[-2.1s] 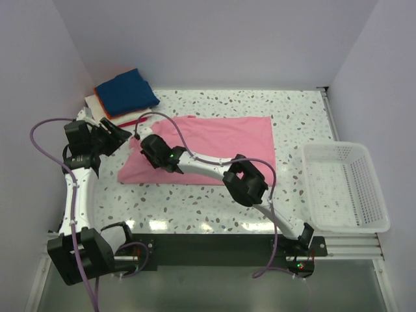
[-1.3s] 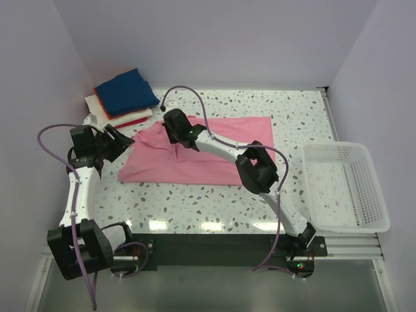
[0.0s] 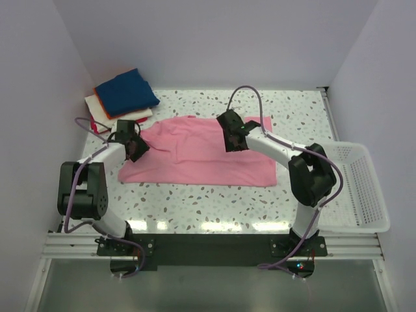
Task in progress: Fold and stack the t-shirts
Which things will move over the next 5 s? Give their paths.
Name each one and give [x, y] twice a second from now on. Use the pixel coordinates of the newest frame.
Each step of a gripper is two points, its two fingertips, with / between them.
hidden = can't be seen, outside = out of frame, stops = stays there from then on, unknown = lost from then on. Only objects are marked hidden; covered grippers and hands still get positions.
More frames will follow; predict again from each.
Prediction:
pink t-shirt: [203, 151] [203, 151] [204, 160] [207, 173] stops
robot's left gripper: [141, 155]/[147, 149] [142, 159]/[149, 153] [141, 170]/[147, 164] [142, 186]/[149, 179] [133, 176]/[144, 166] [135, 198]/[146, 188] [133, 162]/[145, 154] [149, 135]/[163, 131] [159, 139]/[168, 136] [153, 142]/[165, 140] [164, 142]/[169, 141]
robot's right gripper: [233, 147]/[244, 146] [239, 161]/[250, 160] [244, 178]/[255, 179] [253, 194]/[264, 196] [254, 184]/[266, 187] [260, 199]/[274, 205] [255, 188]/[269, 194] [248, 178]/[262, 182] stops

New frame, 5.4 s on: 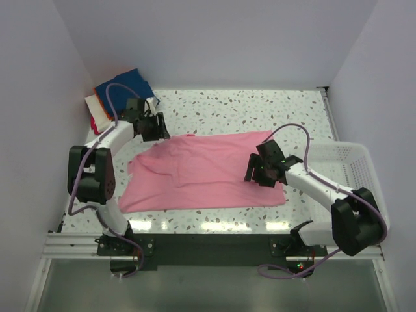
robot's left gripper: [159, 139]/[169, 137] [157, 146]/[167, 144] [167, 143]/[167, 143] [176, 175]/[177, 175] [172, 173]/[182, 173] [166, 159]/[176, 158] [163, 168]/[173, 166] [166, 169]/[170, 168] [167, 167]/[167, 167] [152, 142]/[152, 142] [141, 136]/[141, 136]
robot's right gripper: [245, 180]/[259, 183] [245, 179]/[258, 183] [244, 178]/[257, 182] [242, 176]/[255, 179] [223, 156]/[236, 158] [199, 152]/[212, 151] [197, 155]/[210, 154] [199, 159]/[212, 158] [201, 159]/[215, 158] [202, 155]/[216, 153] [201, 139]/[215, 137]

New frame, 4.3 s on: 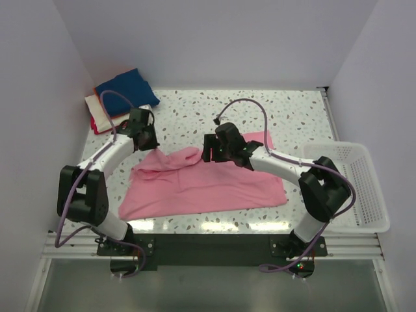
pink t-shirt: [209, 179] [206, 176] [205, 175] [204, 175] [204, 174] [204, 174] [204, 173] stops
robot's left gripper: [156, 146]/[156, 146] [145, 137]/[145, 137] [135, 142]/[135, 141] [136, 142]/[137, 141] [139, 143]/[140, 142] [139, 140]/[140, 140] [137, 140]/[138, 140] [136, 136]/[137, 135] [133, 136]/[138, 131] [143, 118]/[152, 114] [173, 117]/[184, 118]
robot's right gripper: [202, 157]/[215, 156] [198, 137]/[212, 136] [209, 136]/[222, 136] [230, 128]/[242, 131] [262, 129]/[273, 134] [264, 129]/[272, 132] [269, 131]/[269, 131] [275, 130]/[275, 130] [273, 130]/[273, 130] [272, 129]/[272, 129] [267, 128]/[274, 131]

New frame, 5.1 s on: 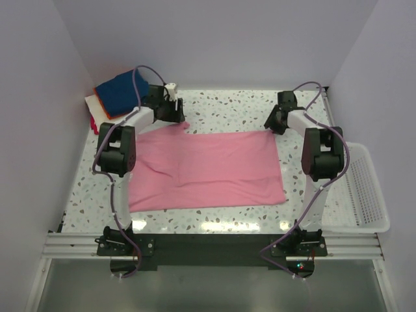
robot's left gripper: [174, 118]/[184, 119] [179, 125]/[188, 127] [182, 127]/[183, 127] [175, 127]/[185, 129] [179, 129]/[188, 131] [182, 132]/[182, 132] [175, 130]/[186, 133] [177, 130]/[189, 134] [177, 130]/[185, 133] [177, 132]/[189, 136] [179, 133]/[184, 134]
robot's right gripper: [267, 128]/[274, 132] [268, 123]/[275, 127] [267, 123]/[273, 126] [259, 123]/[265, 126] [254, 125]/[260, 128] stops

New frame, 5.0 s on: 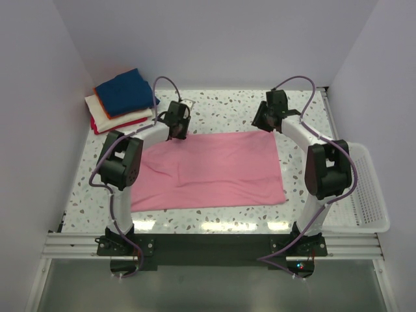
robot's left gripper: [179, 133]/[183, 134] [179, 131]/[180, 131] [178, 154]/[179, 154] [178, 155]/[185, 154] [167, 142]/[177, 139] [160, 144]/[170, 141] [153, 143]/[163, 139] [147, 156]/[156, 151] [141, 154]/[150, 147] [144, 154]/[156, 146] [161, 140]/[173, 138]
robot's right gripper: [253, 124]/[258, 127] [250, 124]/[255, 126] [228, 129]/[233, 129] [188, 135]/[196, 134] [177, 139]/[185, 138] [173, 140]/[179, 140] [173, 143]/[173, 142] [169, 149]/[169, 149] [160, 165]/[163, 163] [174, 156]/[179, 154] [211, 139]/[216, 140]

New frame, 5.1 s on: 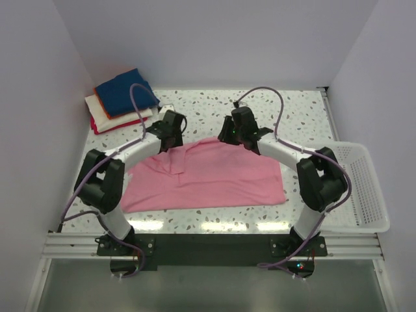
robot's left gripper: [163, 142]/[175, 141] [163, 150]/[174, 150] [165, 151]/[166, 151] [161, 141]/[161, 141] [161, 136]/[161, 136] [154, 127]/[154, 127] [145, 109]/[145, 109] [141, 102]/[141, 102] [144, 105]/[144, 105] [139, 126]/[139, 126] [137, 150]/[137, 150]
robot's right gripper: [218, 137]/[224, 138] [230, 136]/[235, 137] [236, 137]/[241, 139] [256, 124]/[261, 127] [268, 127]/[273, 130] [271, 130]/[271, 131] [271, 128]/[271, 128] [273, 128]/[273, 128] [273, 127]/[273, 127] [278, 139]/[278, 139] [282, 156]/[282, 156]

